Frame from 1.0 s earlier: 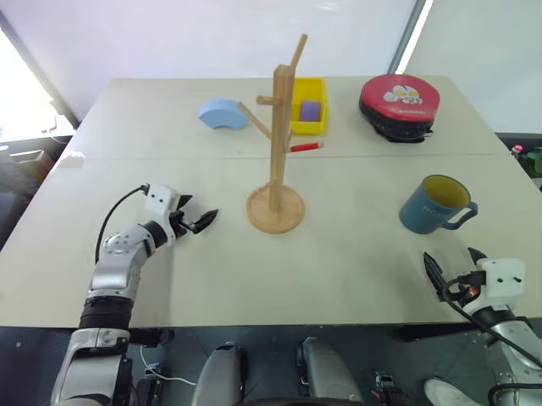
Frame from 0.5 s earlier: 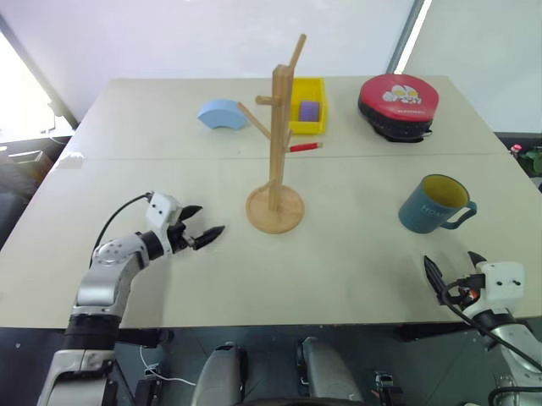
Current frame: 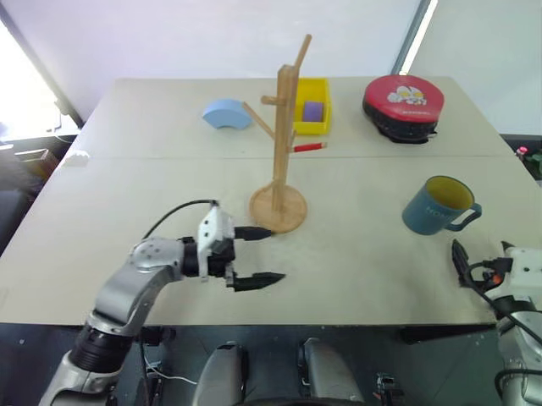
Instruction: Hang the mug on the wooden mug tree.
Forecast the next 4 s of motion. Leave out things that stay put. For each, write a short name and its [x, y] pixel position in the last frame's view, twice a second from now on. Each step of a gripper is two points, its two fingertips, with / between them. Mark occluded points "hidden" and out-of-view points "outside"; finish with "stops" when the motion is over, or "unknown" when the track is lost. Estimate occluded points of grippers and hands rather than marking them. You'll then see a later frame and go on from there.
teal mug with yellow interior: [436, 204] [436, 204] [435, 203] [429, 205] [408, 214] [364, 193] [320, 172] [297, 173] [305, 174]
left gripper: [274, 233]/[285, 275] [289, 234]/[299, 278] [289, 234]/[299, 278] [287, 231]/[299, 275] [275, 220]/[288, 262] [255, 202]/[271, 240] [235, 183]/[253, 218] [222, 172]/[242, 204] [205, 165]/[228, 192]
right gripper: [455, 239]/[501, 241] [462, 226]/[508, 230] [451, 221]/[491, 222] [440, 219]/[457, 217] [421, 220]/[429, 215] [378, 185]/[384, 178] [335, 150]/[339, 142] [307, 144]/[310, 134] [342, 140]/[356, 116]

